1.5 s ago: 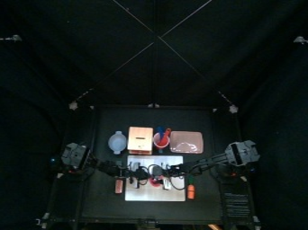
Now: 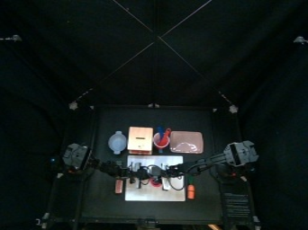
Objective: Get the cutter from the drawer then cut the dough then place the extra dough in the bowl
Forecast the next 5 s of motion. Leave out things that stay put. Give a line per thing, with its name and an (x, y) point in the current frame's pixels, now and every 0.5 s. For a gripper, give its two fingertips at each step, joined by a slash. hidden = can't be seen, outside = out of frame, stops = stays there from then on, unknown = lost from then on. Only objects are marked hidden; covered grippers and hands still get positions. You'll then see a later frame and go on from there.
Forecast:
pink dough ring: (155, 180) (155, 179) (155, 179) (153, 177) (152, 177) (152, 176) stops
red dough cutter with black handle: (156, 180) (163, 178) (170, 175) stops
robot's left gripper: (150, 174)/(150, 178) (150, 174)/(150, 179) (149, 173)/(149, 178) (146, 169)/(146, 173) (146, 169)/(146, 173) (148, 166)/(148, 171) (149, 165)/(149, 171) (151, 165)/(150, 174) (152, 165)/(151, 173) (153, 166)/(152, 173) (152, 167)/(152, 173)
robot's right gripper: (155, 184)/(155, 179) (157, 180)/(156, 176) (168, 177)/(168, 173) (172, 177)/(172, 173) (171, 179)/(171, 170) (168, 177)/(169, 167) stops

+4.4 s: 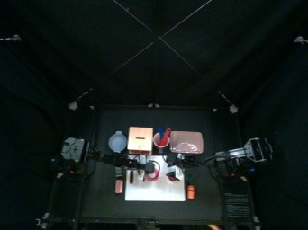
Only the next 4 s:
pink dough ring: (152, 175) (152, 175) (154, 171) (142, 153) (131, 139) (124, 140) (118, 141) stops
robot's left gripper: (153, 166)/(151, 173) (152, 167)/(151, 173) (154, 164)/(153, 170) (142, 148)/(142, 155) (124, 134)/(126, 139) (117, 135)/(120, 139) (118, 137)/(121, 142) (118, 135)/(122, 142) (128, 143)/(130, 153)
robot's right gripper: (166, 176)/(167, 166) (166, 176)/(168, 166) (167, 175)/(169, 166) (167, 172)/(168, 162) (167, 172)/(168, 162) (167, 172)/(168, 162) (166, 172)/(167, 162) (165, 171)/(166, 161) (156, 167)/(156, 156)

